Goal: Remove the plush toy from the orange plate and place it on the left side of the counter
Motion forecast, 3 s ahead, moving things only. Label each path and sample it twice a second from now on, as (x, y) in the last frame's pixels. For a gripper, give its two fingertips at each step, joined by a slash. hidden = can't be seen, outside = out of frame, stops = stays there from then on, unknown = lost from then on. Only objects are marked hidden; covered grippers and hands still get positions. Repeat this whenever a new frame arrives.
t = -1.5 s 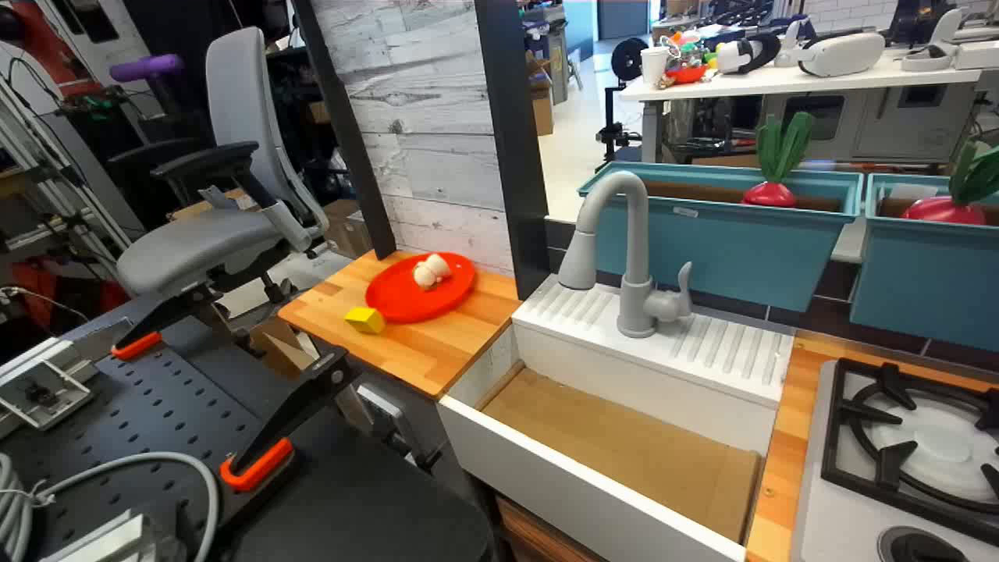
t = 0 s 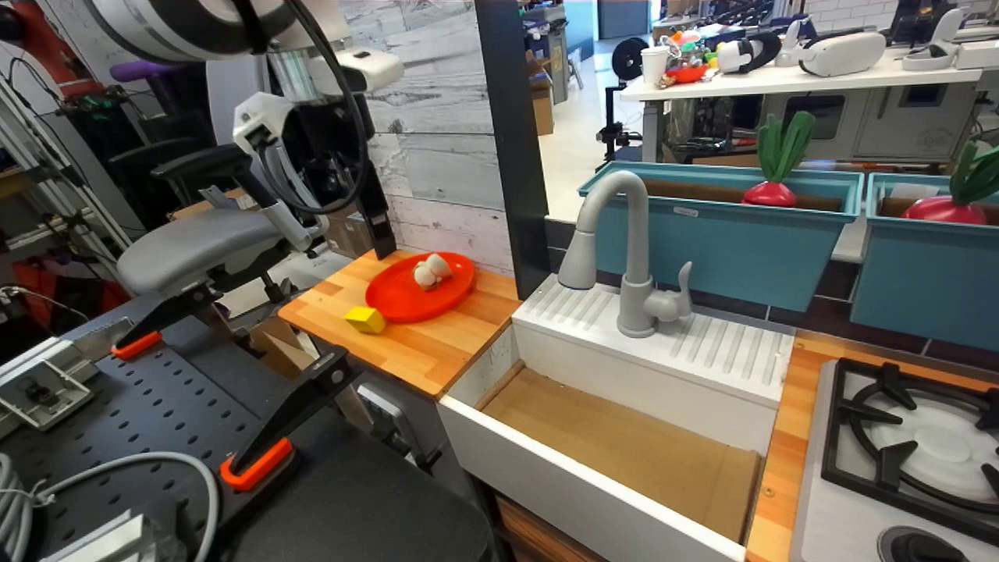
small white plush toy: (431, 272) (431, 272) (432, 272) (426, 263) (401, 263) (360, 270) (336, 275)
black robot gripper: (387, 254)/(350, 259) (419, 275)/(397, 268) (428, 282)/(417, 273) (422, 274)/(414, 265) (396, 273)/(389, 264) (354, 279)/(348, 271) (329, 283)/(323, 275)

